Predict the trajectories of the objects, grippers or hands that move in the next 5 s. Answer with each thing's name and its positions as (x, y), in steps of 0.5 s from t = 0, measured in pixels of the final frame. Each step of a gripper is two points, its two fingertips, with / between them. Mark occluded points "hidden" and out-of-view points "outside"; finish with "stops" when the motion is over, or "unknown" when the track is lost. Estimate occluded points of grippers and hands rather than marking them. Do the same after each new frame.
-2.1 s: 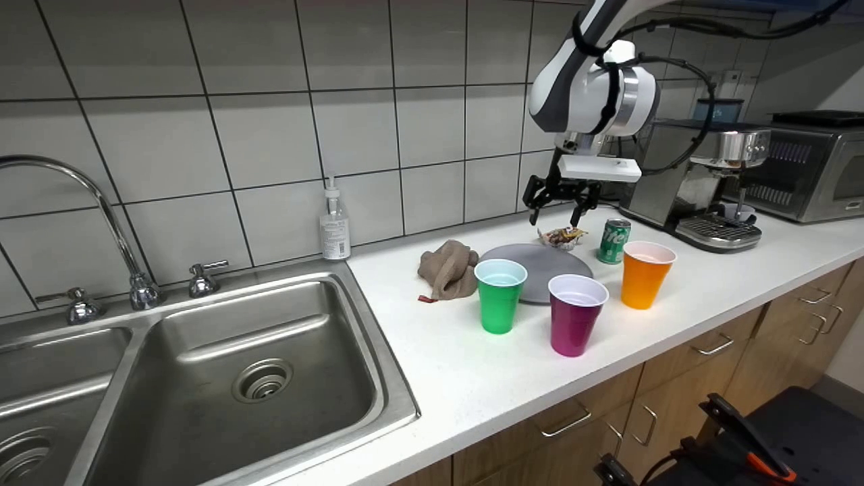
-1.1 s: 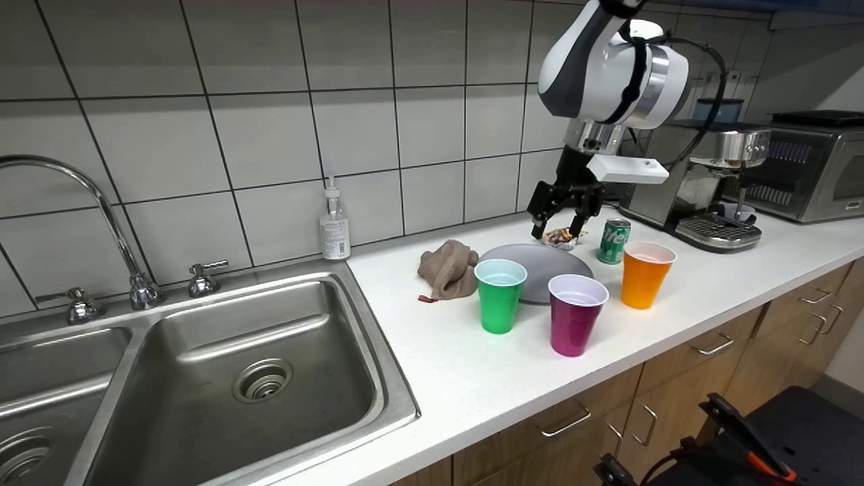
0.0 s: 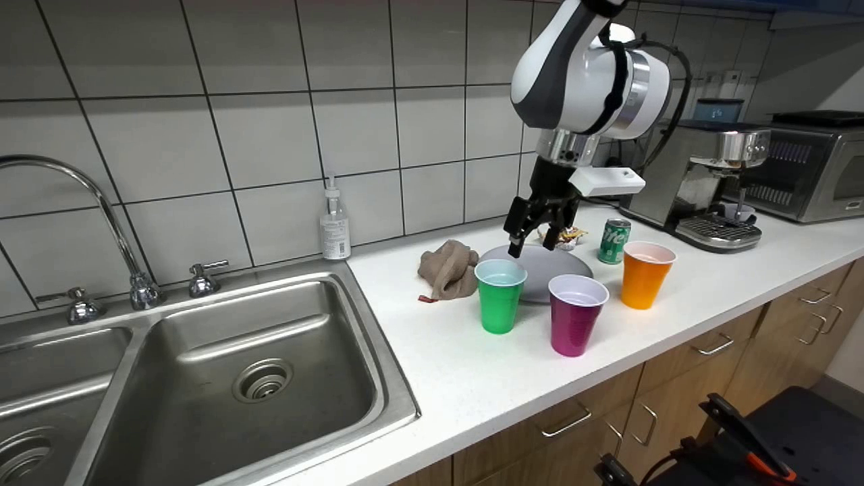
green plastic cup: (499, 294) (499, 294) (499, 294) (499, 294) (499, 294) (499, 294) (500, 295) (497, 294) (491, 281) (493, 257) (498, 245)
gripper: (546, 248)/(516, 256) (545, 248)/(515, 256) (545, 249)/(515, 258) (542, 253)/(512, 262) (536, 258)/(508, 269) (530, 265)/(506, 277) (519, 275)/(511, 280) (514, 278)/(513, 278) (505, 266)/(503, 267) (511, 241)/(509, 241) (516, 233)/(514, 233)

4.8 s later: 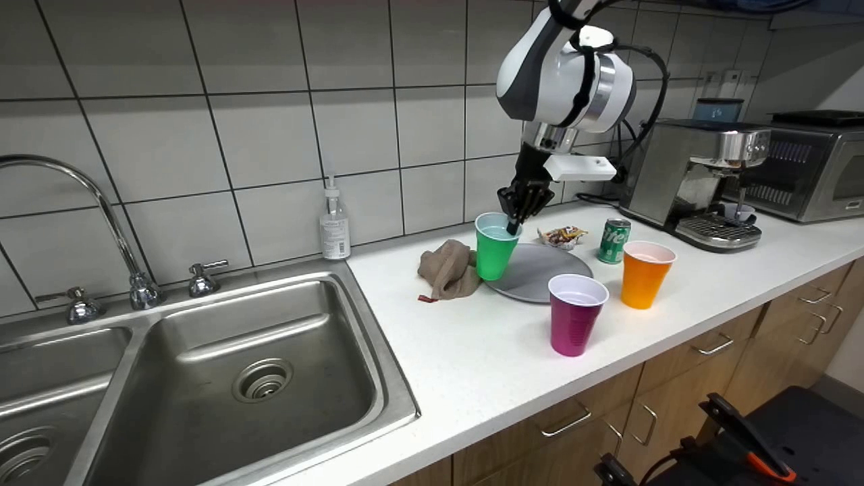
green plastic cup: (495, 246) (501, 244) (507, 241) (513, 232) (512, 240) (507, 242) stops
gripper: (513, 233)/(512, 233) (519, 235)/(517, 236) (524, 230)/(522, 230) (531, 220)/(530, 220) (531, 232)/(529, 232) (526, 233)/(525, 233) (530, 234)/(521, 234) (540, 231)/(512, 232) (543, 223)/(510, 225) (549, 212)/(517, 216) (559, 218)/(528, 225)

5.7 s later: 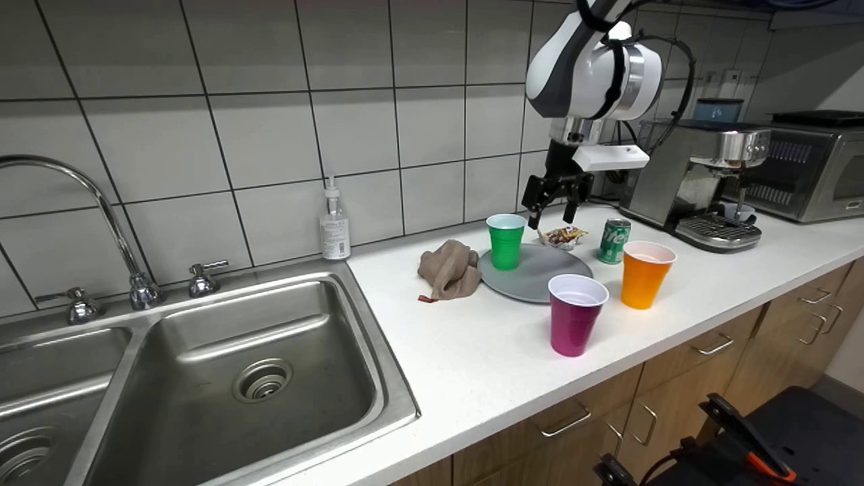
gripper: (565, 222)/(535, 229) (565, 222)/(535, 229) (569, 218)/(542, 226) (579, 219)/(555, 228) (594, 229)/(572, 240) (603, 244)/(582, 257) (605, 253)/(586, 267) (602, 258)/(584, 275) (602, 263)/(585, 282) (601, 271)/(583, 292) (595, 282)/(585, 294)

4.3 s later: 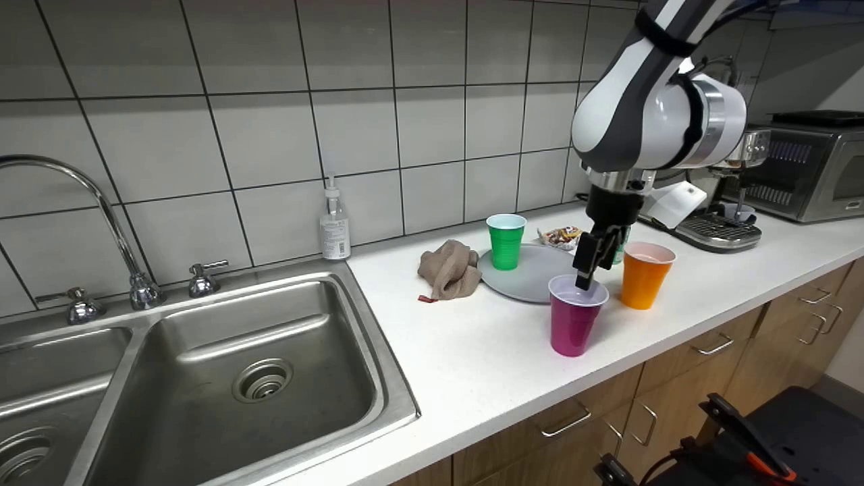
purple plastic cup: (575, 313) (575, 313) (579, 311) (573, 308) (566, 304) (550, 281) (535, 259) (525, 255) (520, 254) stops
gripper: (602, 268)/(584, 288) (598, 277)/(583, 294) (592, 288)/(587, 293) (586, 287)/(585, 289) (578, 284)/(577, 285) (559, 257)/(557, 257) (551, 243)/(550, 244) (543, 241)/(541, 241) (539, 241)/(536, 241) stops

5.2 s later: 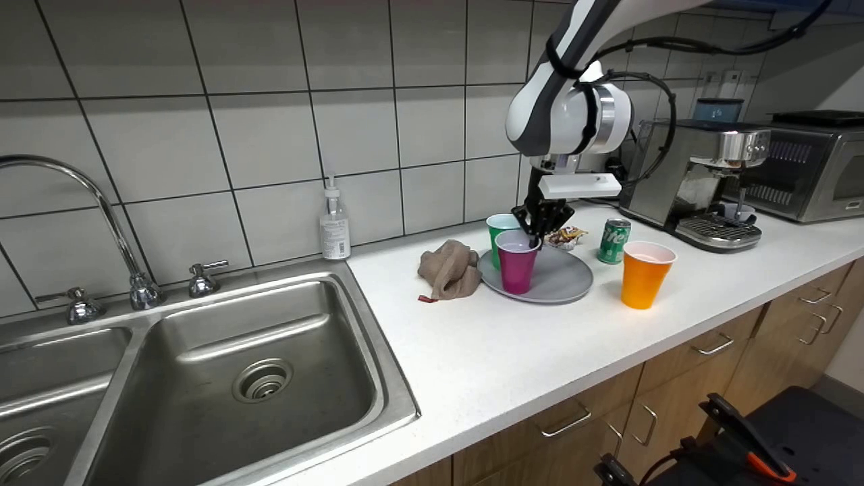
gripper: (537, 249)/(534, 249) (546, 242)/(523, 245) (556, 223)/(521, 228) (571, 217)/(536, 223) (571, 219)/(536, 225) (575, 219)/(539, 224) (594, 214)/(555, 217) (615, 219)/(573, 221) (628, 228)/(584, 230) (640, 231)/(595, 232) (646, 236)/(600, 238)

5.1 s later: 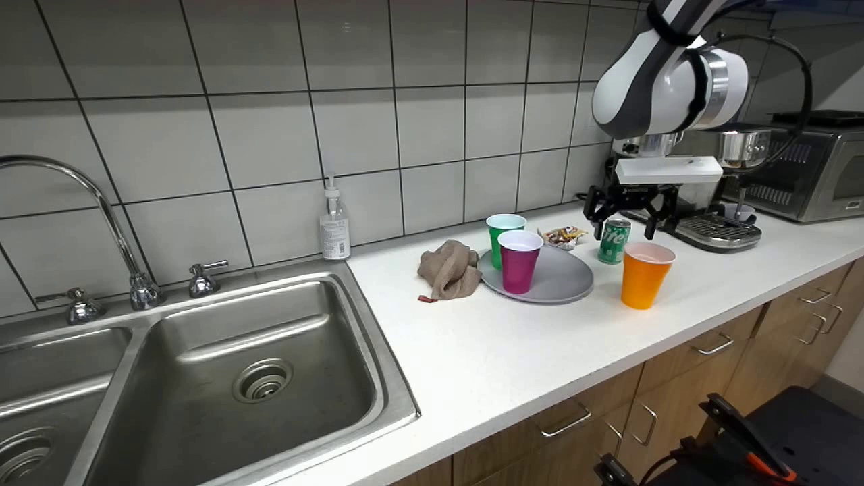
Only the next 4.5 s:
orange plastic cup: (645, 274) (645, 274) (645, 274) (645, 274) (643, 275) (638, 275) (634, 265) (627, 251) (613, 239) (598, 234)
gripper: (646, 237)/(600, 239) (646, 245)/(600, 248) (646, 252)/(600, 254) (640, 258)/(603, 260) (625, 263)/(614, 263) (620, 260)/(618, 261) (620, 251)/(618, 251) (614, 238)/(612, 239) (599, 224)/(597, 225) (588, 222)/(587, 223)

